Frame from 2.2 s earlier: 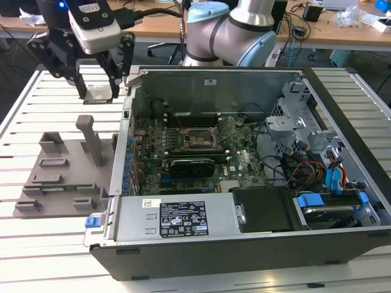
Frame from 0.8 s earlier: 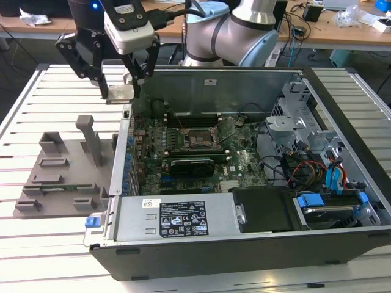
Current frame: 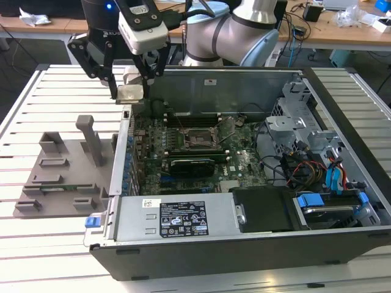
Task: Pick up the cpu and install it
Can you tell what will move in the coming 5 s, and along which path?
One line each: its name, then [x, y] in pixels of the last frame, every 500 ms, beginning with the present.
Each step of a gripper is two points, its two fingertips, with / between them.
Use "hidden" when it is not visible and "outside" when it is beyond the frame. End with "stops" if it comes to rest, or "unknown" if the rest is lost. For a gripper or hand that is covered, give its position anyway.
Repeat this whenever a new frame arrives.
silver square CPU: [130, 94] [136, 94] [142, 94] [148, 94] [153, 94] [159, 94] [165, 94] [171, 94] [175, 94] [180, 94] [185, 95]
gripper: [147, 98]/[121, 99] [152, 98]/[126, 99] [158, 98]/[132, 99] [164, 98]/[138, 99] [168, 98]/[143, 99] [175, 98]/[149, 99] [181, 98]/[155, 99] [185, 98]/[160, 99] [189, 98]/[164, 99] [194, 98]/[169, 99] [198, 98]/[173, 99]

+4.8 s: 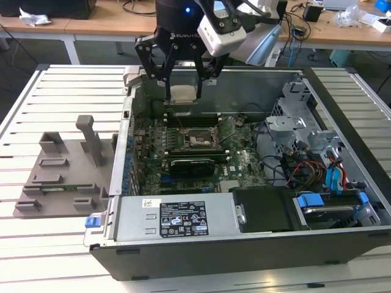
silver square CPU: [183, 95] [187, 95] [189, 95] [192, 96] [194, 96] [197, 97] [199, 98] [200, 98] [202, 98] [204, 99] [206, 99]
gripper: [196, 98]/[172, 99] [199, 99]/[175, 100] [202, 99]/[177, 100] [204, 100]/[180, 101] [206, 101]/[182, 101] [209, 101]/[185, 102] [211, 101]/[186, 102] [212, 102]/[188, 102] [214, 102]/[190, 103] [215, 102]/[192, 103] [217, 102]/[193, 103]

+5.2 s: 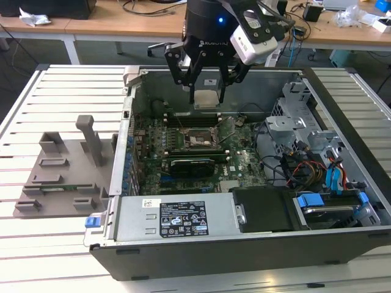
silver square CPU: [206, 99] [208, 99] [210, 99] [213, 100] [215, 100] [215, 99] [214, 98] [214, 99] [212, 101] stops
gripper: [218, 102]/[194, 103] [220, 103]/[196, 103] [222, 103]/[198, 104] [224, 103]/[200, 104] [226, 104]/[202, 104] [226, 102]/[203, 103] [224, 100]/[202, 101] [223, 102]/[201, 102] [222, 105]/[201, 105] stops

